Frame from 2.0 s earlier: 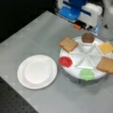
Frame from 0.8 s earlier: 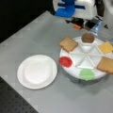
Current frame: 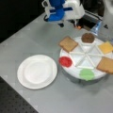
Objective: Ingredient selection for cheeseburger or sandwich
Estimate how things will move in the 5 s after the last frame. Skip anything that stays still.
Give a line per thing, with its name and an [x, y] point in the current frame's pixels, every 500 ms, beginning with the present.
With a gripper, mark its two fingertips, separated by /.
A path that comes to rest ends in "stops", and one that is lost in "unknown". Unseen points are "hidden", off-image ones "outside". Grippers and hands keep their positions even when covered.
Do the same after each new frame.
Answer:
gripper: [63, 27]/[76, 27] [61, 34]/[72, 32] [57, 38]/[68, 36] [58, 40]/[67, 37] [56, 40]/[64, 36] [57, 42]/[64, 38] [59, 44]/[65, 40] [61, 47]/[66, 43] [63, 48]/[68, 43] [63, 46]/[68, 41] [65, 47]/[70, 41]

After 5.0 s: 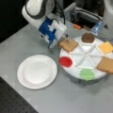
bread slice: [69, 44] [69, 44] [69, 44] [69, 44] [69, 44] [68, 43] [67, 40] [66, 37] [65, 30] [61, 31] [55, 37]
gripper: [65, 47]/[70, 41] [65, 46]/[69, 41] [65, 46]/[70, 40] [65, 45]/[69, 40] [67, 42]/[68, 41] [67, 42]/[67, 41] [65, 38]/[65, 37] [65, 35]/[66, 35] [63, 26]/[64, 25] [59, 29]/[60, 29] [53, 36]/[54, 36]

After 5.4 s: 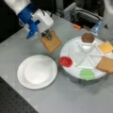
bread slice: [51, 42] [45, 47] [39, 53] [36, 57] [37, 60] [38, 63] [37, 65] [38, 66] [37, 68] [37, 69] [37, 70]
gripper: [49, 39]/[50, 39] [44, 45]/[45, 45] [38, 50]/[39, 50] [35, 55]/[36, 55] [35, 58]/[36, 58] [37, 61]/[37, 61] [36, 63]/[37, 62] [36, 64]/[37, 64] [37, 64]/[37, 64] [35, 64]/[39, 64] [31, 62]/[37, 61]

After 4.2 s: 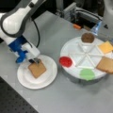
gripper: [36, 64]/[38, 64] [34, 64]/[40, 63] [27, 62]/[34, 62] [29, 63]/[37, 67] [39, 56]/[49, 63] [39, 55]/[48, 62] stops

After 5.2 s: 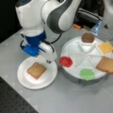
gripper: [38, 55]/[48, 62] [38, 55]/[48, 62] [38, 55]/[48, 62] [42, 55]/[52, 61] [43, 54]/[53, 61] [44, 52]/[55, 58] [48, 51]/[59, 56] [54, 49]/[66, 56] [60, 45]/[73, 52] [68, 43]/[81, 50] [76, 45]/[88, 53]

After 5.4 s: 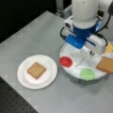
red tomato slice: [66, 62] [66, 62] [66, 62] [66, 62] [66, 62] [66, 62] [66, 62] [66, 61] [66, 61] [68, 65] [71, 68]
green lettuce leaf: [87, 75] [87, 75] [87, 75] [87, 75] [87, 75] [87, 75] [87, 75] [87, 75] [87, 75] [93, 74] [98, 72]
bread slice: [107, 65] [107, 65] [107, 65] [107, 65] [107, 65] [107, 65] [107, 65] [107, 65] [107, 66] [109, 61] [110, 58]
gripper: [78, 45]/[91, 53] [74, 45]/[88, 52] [76, 47]/[90, 54] [78, 49]/[92, 55] [78, 49]/[92, 55] [79, 49]/[93, 56] [79, 50]/[92, 57] [81, 51]/[94, 58] [81, 52]/[95, 59] [79, 52]/[93, 57] [77, 52]/[93, 55]

